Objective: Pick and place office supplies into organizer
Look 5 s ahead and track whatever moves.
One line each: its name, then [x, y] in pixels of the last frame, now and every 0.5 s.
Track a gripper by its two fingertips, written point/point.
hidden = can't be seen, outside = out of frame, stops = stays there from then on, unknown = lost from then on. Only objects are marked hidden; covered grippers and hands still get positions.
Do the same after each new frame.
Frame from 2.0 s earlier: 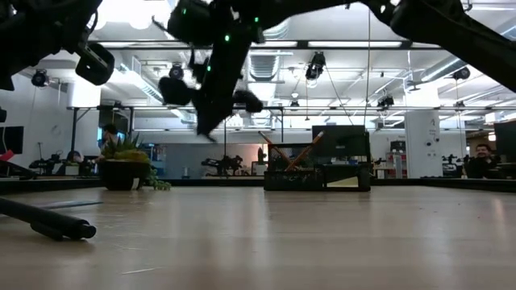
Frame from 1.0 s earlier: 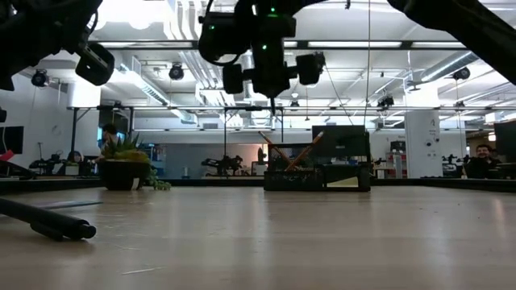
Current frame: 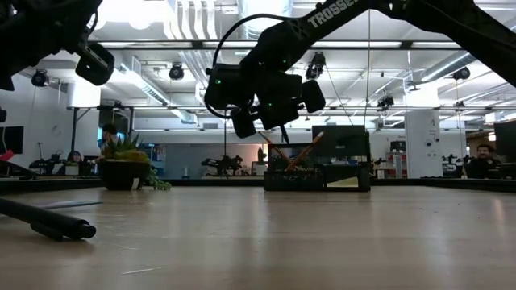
black pen: [281, 123] [285, 135] [287, 134] [280, 116] [289, 125] [292, 134] [284, 155] stops
black pen with clip: [40, 218] [40, 218] [40, 218] [40, 218] [40, 218] [40, 218] [40, 218] [40, 218] [40, 218] [40, 218] [58, 215]
robot's right gripper: [279, 121]/[280, 120] [282, 132]/[283, 131] [282, 128]/[284, 127] [278, 114]/[279, 113] [287, 122]/[288, 122] [290, 128]/[292, 127] [285, 130]/[292, 129] [244, 119]/[252, 117] [140, 97]/[149, 104] [58, 122]/[86, 133] outside/[41, 200]

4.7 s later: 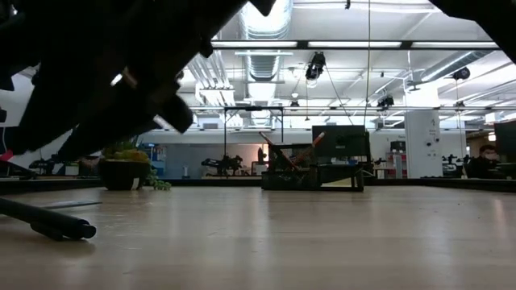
black pen with clip: [40, 218] [70, 212] [94, 207] [162, 128] [284, 71] [248, 46] [178, 27] [143, 6] [193, 17] [242, 28] [281, 63]
robot's right gripper: [21, 146]/[60, 156] [1, 214]/[45, 210] [51, 222]/[57, 221] [69, 135]/[74, 138] [288, 96]/[289, 95] [265, 83]/[267, 83] [150, 47]/[152, 50] [135, 10]/[135, 13] [208, 23]/[209, 26] [230, 49]/[230, 50] [277, 84]/[277, 84]

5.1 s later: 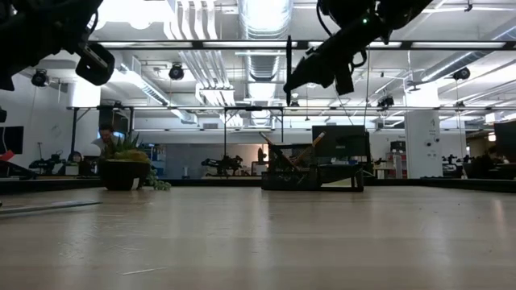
black pen with clip: [289, 71] [277, 106] [285, 115] [292, 130] [289, 163] stops
robot's left gripper: [98, 1]/[98, 1] [98, 1]/[98, 1] [99, 2]/[99, 2] [99, 3]/[99, 3] [99, 2]/[99, 2] [99, 2]/[99, 2] [99, 2]/[99, 2] [99, 2]/[99, 2] [99, 2]/[99, 2] [99, 2]/[99, 2] outside
robot's right gripper: [283, 90]/[282, 90] [272, 122]/[272, 122] [284, 135]/[284, 135] [293, 140]/[292, 141] [291, 139]/[290, 139] [273, 104]/[276, 108] [253, 72]/[256, 75] [244, 66]/[246, 70] [226, 40]/[228, 44] [214, 67]/[217, 71] [178, 73]/[180, 77]

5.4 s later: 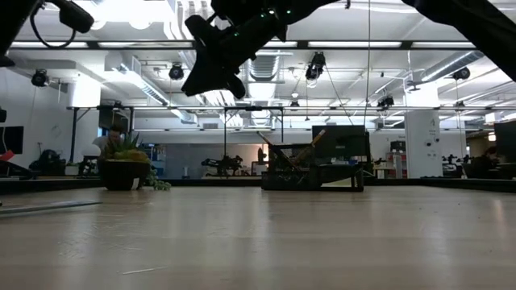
robot's left gripper: outside outside outside outside outside [56, 48]/[56, 48] [38, 63]/[38, 63] [1, 127]/[1, 127] outside outside outside
robot's right gripper: [181, 88]/[183, 91] [175, 84]/[177, 87] [143, 110]/[146, 113] [86, 147]/[91, 149] [58, 152]/[64, 153] [123, 98]/[130, 100] [174, 55]/[178, 57] [182, 57]/[185, 59] [182, 38]/[184, 40] [188, 34]/[192, 40] [189, 35]/[193, 41]

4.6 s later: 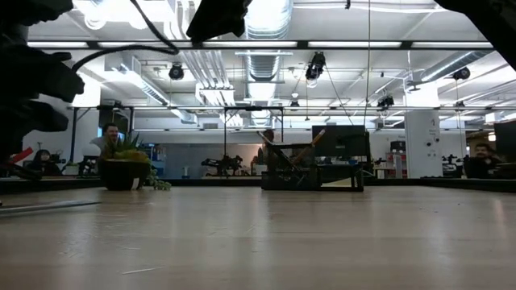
black pen: hidden hidden hidden [11, 201] [25, 198] [70, 188] [117, 178] [163, 167] [202, 166] [208, 193] [208, 193]
robot's left gripper: outside outside outside outside outside [96, 177]/[95, 177] [158, 111]/[157, 111] [164, 150]/[163, 151] [198, 158]/[196, 159] [209, 147]/[199, 152] [181, 146]/[180, 145]
robot's right gripper: [188, 35]/[192, 40] [189, 35]/[193, 41] [189, 35]/[192, 41] [189, 36]/[192, 41] [211, 22]/[214, 27] [285, 52]/[286, 54] [313, 99]/[313, 99] [308, 99]/[313, 103] [312, 118]/[318, 124] [307, 112]/[312, 118] [307, 111]/[312, 117]

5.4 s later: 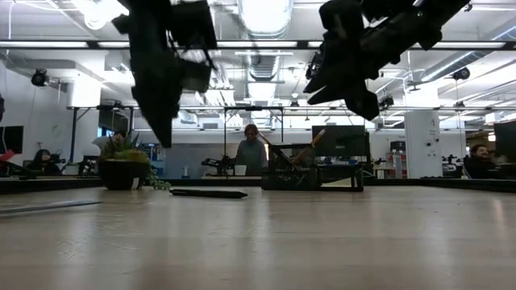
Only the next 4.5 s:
robot's left gripper: [168, 145]/[168, 144] [181, 162]/[181, 162] [176, 168]/[176, 168] [169, 146]/[169, 146] [171, 144]/[171, 144] [171, 146]/[171, 146] [169, 147]/[169, 147] [168, 153]/[166, 150] [169, 176]/[162, 174] [185, 160]/[177, 160]
robot's right gripper: [304, 95]/[307, 103] [300, 108]/[303, 116] [226, 150]/[231, 156] [244, 177]/[248, 178] [237, 185]/[241, 186] [235, 197]/[237, 197] [236, 203]/[236, 203] stops

